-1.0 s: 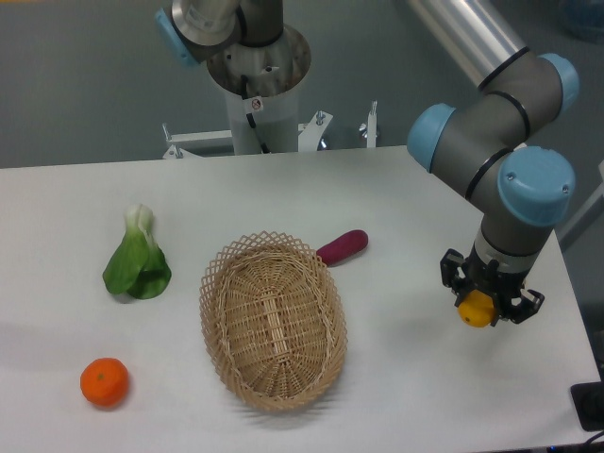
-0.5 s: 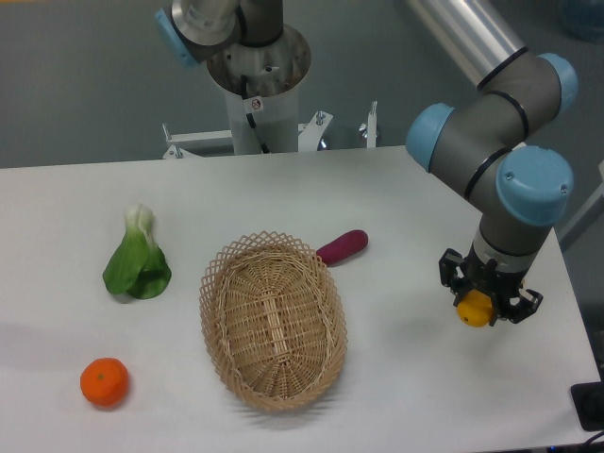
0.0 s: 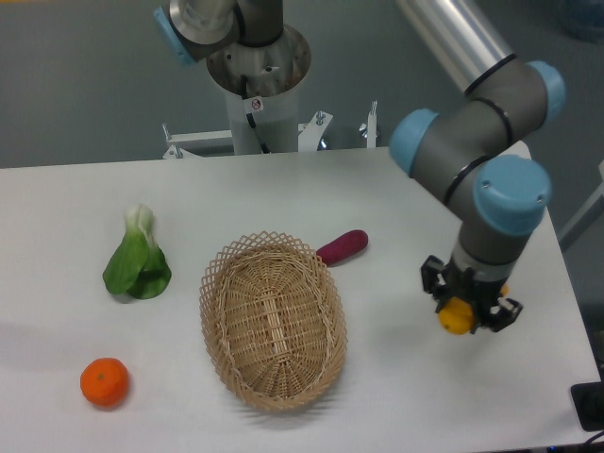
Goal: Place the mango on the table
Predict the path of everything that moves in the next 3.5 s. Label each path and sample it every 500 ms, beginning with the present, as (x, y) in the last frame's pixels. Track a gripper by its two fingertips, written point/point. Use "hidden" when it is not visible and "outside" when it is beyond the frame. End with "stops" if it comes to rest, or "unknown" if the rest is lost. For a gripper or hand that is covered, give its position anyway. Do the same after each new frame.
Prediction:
yellow mango: (472, 307) (352, 340) (222, 342) (128, 308) (112, 320) (105, 308) stops
gripper: (476, 322)/(457, 311) (349, 359)/(332, 346) (207, 363)/(195, 348) (103, 327)/(95, 306) (95, 338)/(83, 308) (86, 334)/(67, 289) (253, 346)/(211, 311) (456, 320)/(402, 291)

